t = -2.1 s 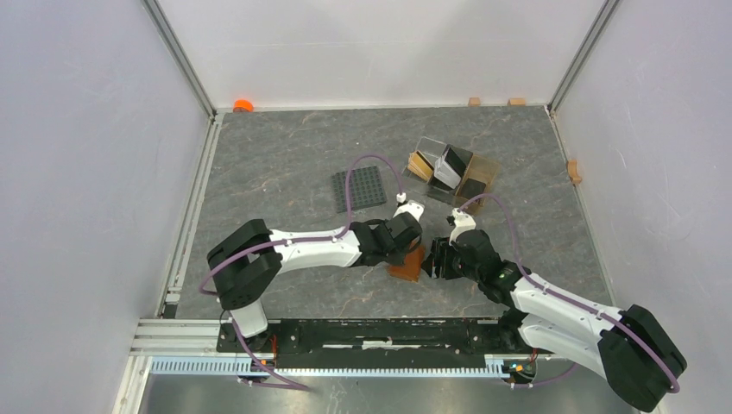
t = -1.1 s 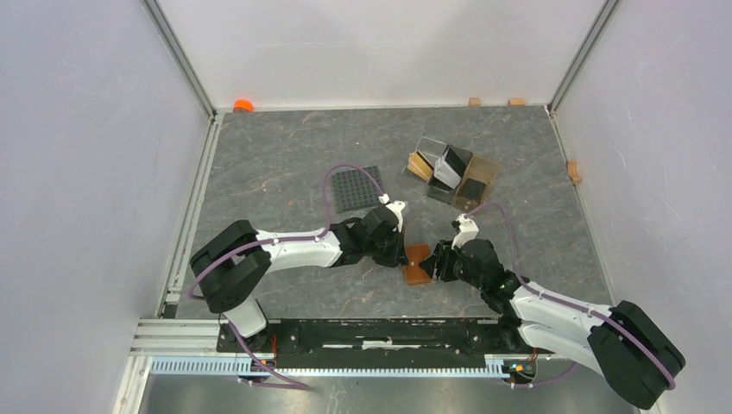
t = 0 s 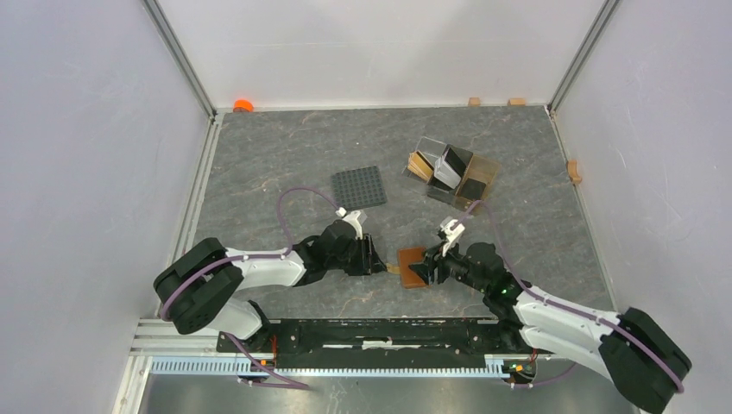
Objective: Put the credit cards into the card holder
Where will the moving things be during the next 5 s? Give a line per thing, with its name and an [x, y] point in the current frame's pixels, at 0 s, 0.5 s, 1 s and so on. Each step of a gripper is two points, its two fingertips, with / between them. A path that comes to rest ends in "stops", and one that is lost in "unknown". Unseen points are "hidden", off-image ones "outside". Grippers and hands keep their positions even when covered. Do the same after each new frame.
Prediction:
robot's left gripper: [378, 268]/[386, 268] [382, 264]/[392, 264] [386, 263]/[394, 263] [383, 264]/[392, 263] [384, 265]/[389, 264] [382, 268]/[386, 268] [382, 271]/[384, 271] [382, 272]/[382, 272] [384, 271]/[384, 271] [386, 267]/[386, 267] [394, 262]/[394, 262]
robot's right gripper: [408, 265]/[419, 254] [396, 271]/[403, 263] [394, 275]/[398, 269] [389, 276]/[392, 271] [386, 277]/[389, 272] [386, 277]/[388, 272] [385, 276]/[388, 272] [385, 276]/[388, 272] [385, 276]/[388, 272] [389, 273]/[398, 261] [420, 258]/[434, 250]

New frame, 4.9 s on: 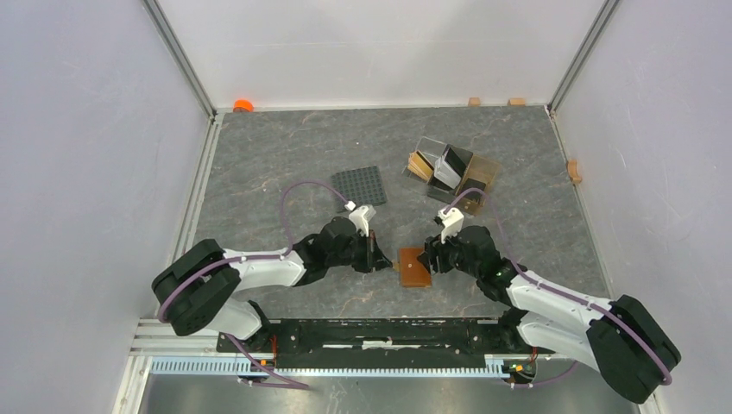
robot's left gripper: [392, 263]/[392, 263] [402, 260]/[402, 260] [408, 260]/[408, 260] [409, 262]/[409, 262] stops

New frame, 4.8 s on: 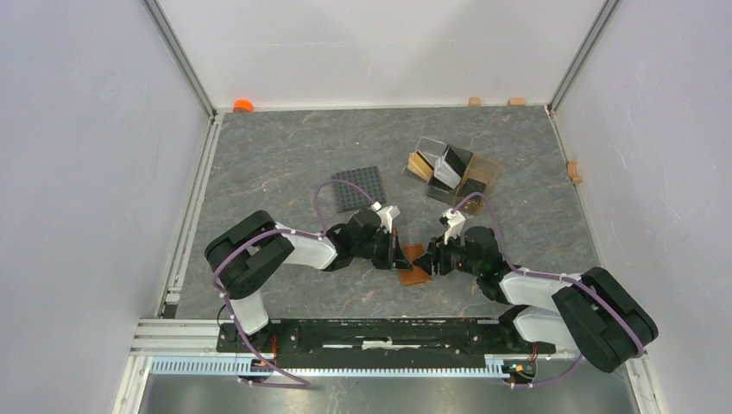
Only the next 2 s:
brown leather card holder: [412, 264] [408, 262] [405, 257] [401, 252] [398, 248]
robot's left gripper: [411, 266]/[411, 266] [410, 263]/[410, 263] [406, 258]/[406, 258] [405, 258]/[405, 258] [398, 216]/[415, 215]
robot's right gripper: [414, 262]/[423, 256] [419, 265]/[428, 260] [426, 264]/[437, 260] [429, 265]/[441, 261] [427, 243]/[451, 235]

